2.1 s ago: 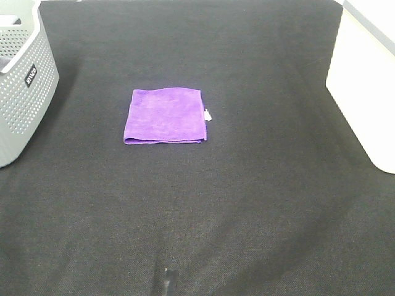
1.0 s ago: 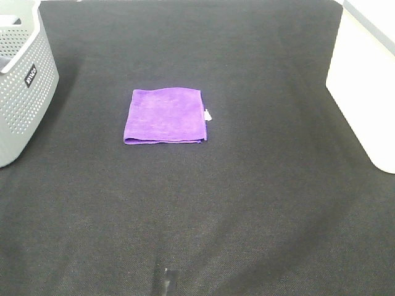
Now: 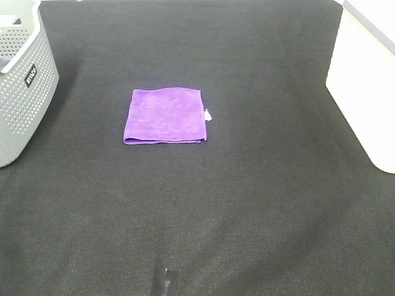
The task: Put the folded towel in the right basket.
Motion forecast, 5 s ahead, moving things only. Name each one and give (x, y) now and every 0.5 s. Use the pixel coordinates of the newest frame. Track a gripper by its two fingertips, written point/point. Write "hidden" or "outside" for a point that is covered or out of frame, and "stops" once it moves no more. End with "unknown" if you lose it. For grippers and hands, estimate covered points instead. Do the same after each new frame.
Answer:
purple folded towel: (166, 116) (166, 116) (166, 116) (166, 116) (166, 116) (166, 116) (166, 116) (166, 116) (165, 116) (159, 119) (189, 81)
black robot gripper: outside outside outside outside outside outside outside (190, 102)/(223, 121) (180, 104)/(210, 121) (166, 119)/(180, 127) (157, 128)/(162, 131)

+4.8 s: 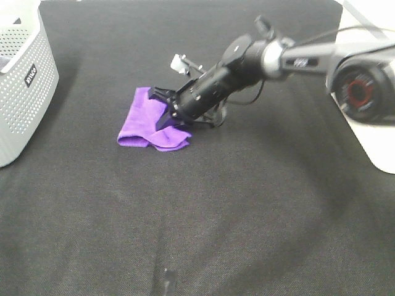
purple folded towel: (156, 120) (239, 22) hidden hidden hidden hidden hidden hidden hidden hidden hidden

